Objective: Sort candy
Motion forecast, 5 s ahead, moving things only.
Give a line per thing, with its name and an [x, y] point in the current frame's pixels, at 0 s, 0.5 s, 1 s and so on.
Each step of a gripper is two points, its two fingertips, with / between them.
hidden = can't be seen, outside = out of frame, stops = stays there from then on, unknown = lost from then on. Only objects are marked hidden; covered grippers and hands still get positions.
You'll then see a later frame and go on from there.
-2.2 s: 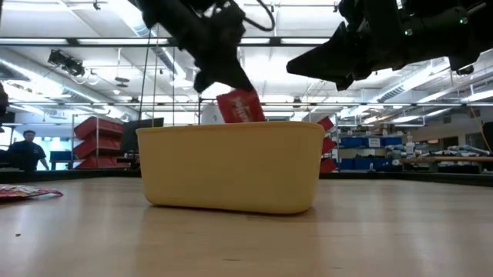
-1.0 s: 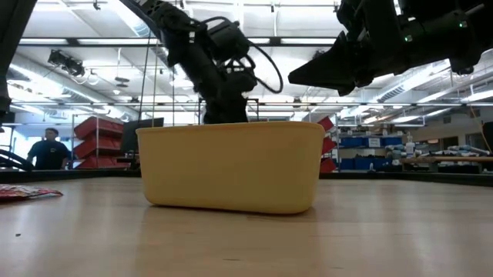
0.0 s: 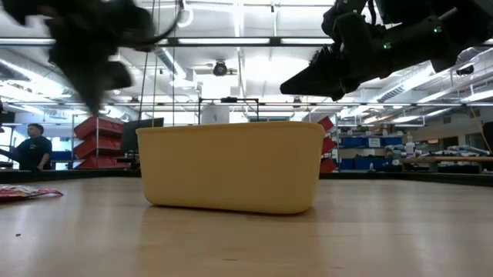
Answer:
red Skittles packet: [22, 192] [22, 192] [31, 183] [47, 168] [60, 155] hidden hidden hidden hidden hidden hidden
robot's left gripper: [98, 116]/[97, 115] outside outside outside [71, 118]/[71, 118] [221, 86]/[221, 86] [261, 129]/[261, 129] [250, 146]/[249, 149] [255, 121]/[254, 126] [237, 111]/[237, 111] [189, 125]/[189, 125]
robot's right gripper: [282, 89]/[282, 90] [282, 89]/[283, 90] [283, 90]/[284, 91] [284, 92]/[284, 93] [284, 91]/[284, 92] [300, 72]/[300, 73] [311, 68]/[311, 69] [312, 75]/[312, 76] [309, 76]/[310, 77] [293, 103]/[293, 103] [289, 135]/[294, 138]

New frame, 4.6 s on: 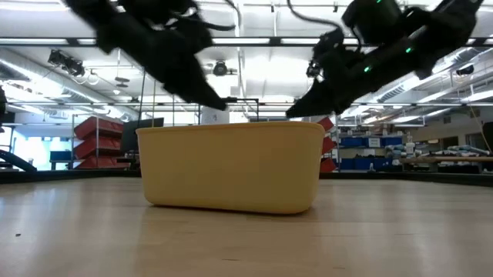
green bin with red candy: hidden hidden hidden [300, 168] [321, 166] [322, 166] [314, 167] [312, 168] [312, 168] [318, 168] [321, 168]
robot's left gripper: [226, 108]/[226, 107] [189, 124]/[189, 124] [187, 127]/[187, 127] [185, 126]/[185, 126] [182, 126]/[182, 126] [182, 126]/[182, 126] [187, 128]/[187, 128] [192, 141]/[192, 141] [209, 160]/[209, 160] [224, 163]/[224, 163] [224, 154]/[224, 154]
robot's right gripper: [288, 114]/[288, 114] [288, 142]/[295, 145] [280, 158]/[283, 160] [294, 161]/[294, 161] [338, 155]/[338, 155] [338, 156]/[339, 156] [329, 151]/[337, 150] [333, 147]/[334, 147] [346, 153]/[346, 153] [352, 155]/[352, 155] [348, 149]/[348, 149]

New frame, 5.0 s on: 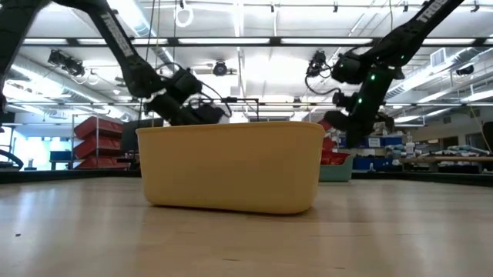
yellow plastic bin: [231, 167] [231, 167] [231, 167] [211, 167] [195, 166] [209, 166] [224, 166] [232, 166] [224, 165] [210, 164] [207, 165]
robot's left gripper: [224, 154]/[224, 154] [211, 112]/[211, 112] [158, 138]/[158, 138] [108, 93]/[108, 93] [92, 133]/[92, 133] [175, 135]/[175, 135] [202, 115]/[202, 115] [178, 154]/[178, 154] [195, 123]/[195, 123] [174, 87]/[174, 87] [227, 138]/[227, 138]
robot's right gripper: [348, 149]/[348, 149] [338, 124]/[338, 124] [357, 124]/[357, 124] [304, 158]/[304, 158] [267, 151]/[267, 151] [282, 133]/[282, 133] [304, 127]/[304, 127] [280, 162]/[280, 162] [275, 157]/[275, 157] [210, 141]/[210, 141] [252, 102]/[252, 102]

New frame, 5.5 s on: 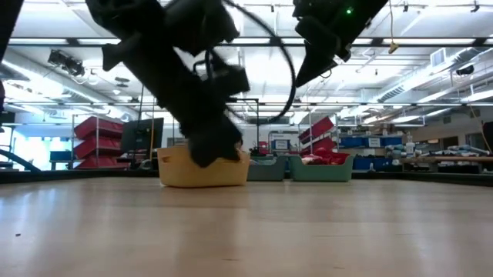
yellow plastic bin: [203, 166] [192, 166] [185, 166] [183, 166] [184, 166] [184, 166] [185, 166] [188, 167] [191, 167] stops
robot's left gripper: [239, 157]/[239, 157] [200, 173]/[200, 173] [189, 161]/[189, 161] [184, 162]/[184, 162] [187, 144]/[187, 144] [181, 160]/[181, 160] [184, 156]/[184, 156] [184, 161]/[184, 161] [184, 173]/[184, 173] [195, 172]/[195, 172] [201, 166]/[201, 166]
robot's right gripper: [296, 85]/[296, 85] [304, 94]/[304, 94] [309, 97]/[309, 97] [310, 97]/[310, 97] [313, 98]/[313, 98] [306, 94]/[306, 94] stops

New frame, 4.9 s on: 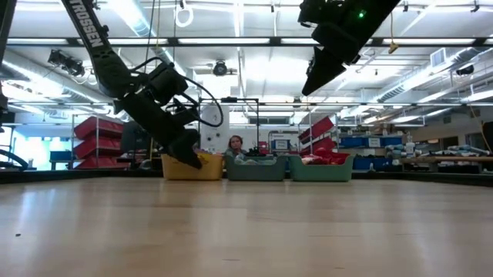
robot's left gripper: [201, 167]/[201, 167] [213, 128]/[213, 128] [206, 113]/[206, 113] [204, 96]/[204, 96] [171, 85]/[171, 85] [155, 63]/[155, 63] [150, 57]/[150, 57] [134, 48]/[134, 48] [138, 72]/[138, 72] [139, 77]/[139, 77] [133, 81]/[133, 81]
robot's right gripper: [305, 94]/[305, 94] [293, 96]/[293, 96] [321, 87]/[321, 87] [354, 99]/[354, 99] [361, 98]/[361, 98] [365, 102]/[365, 102] [369, 88]/[369, 88] [375, 88]/[375, 88] stops

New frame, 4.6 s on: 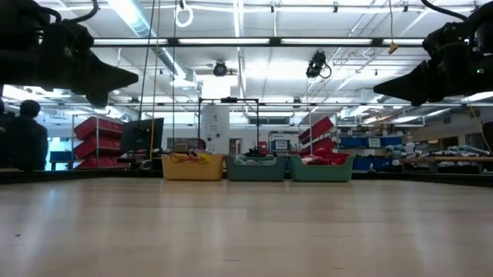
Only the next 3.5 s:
robot's left gripper: [137, 79]/[137, 79] [133, 84]/[133, 84] [132, 87]/[132, 86] [137, 87]/[137, 87] [138, 94]/[138, 94] [139, 89]/[139, 89] stops

